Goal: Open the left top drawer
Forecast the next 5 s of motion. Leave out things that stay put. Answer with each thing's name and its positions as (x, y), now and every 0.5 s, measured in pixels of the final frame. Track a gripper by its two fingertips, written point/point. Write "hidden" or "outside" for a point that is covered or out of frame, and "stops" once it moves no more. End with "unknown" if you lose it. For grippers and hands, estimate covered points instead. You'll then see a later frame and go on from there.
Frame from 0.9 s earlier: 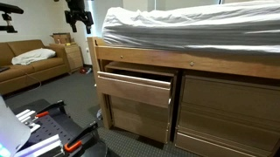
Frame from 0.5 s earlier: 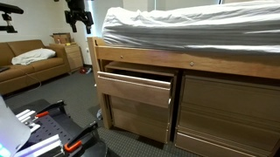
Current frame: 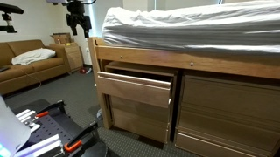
gripper: (87, 37)/(76, 35) (82, 50)/(75, 46) (91, 62)/(89, 56) (93, 73)/(94, 66) (96, 77)/(101, 69) (96, 81)/(102, 73) (108, 79)/(113, 70) (109, 78)/(114, 69) (117, 81)/(121, 72) (120, 80)/(124, 71) (119, 83)/(124, 74)

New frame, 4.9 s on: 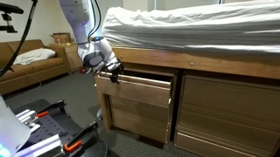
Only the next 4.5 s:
wooden drawer: (134, 88) (134, 88) (134, 88) (134, 89) (133, 89) (133, 89) (133, 89) (133, 89) (133, 89) (130, 94)
gripper: (119, 83)/(124, 74) (119, 83)/(124, 74) (119, 86)/(124, 78) (121, 86)/(125, 78) (119, 84)/(123, 79) (119, 78)/(124, 74) (116, 83)/(120, 79) (115, 84)/(120, 79) (115, 84)/(120, 80) (104, 89)/(109, 83)

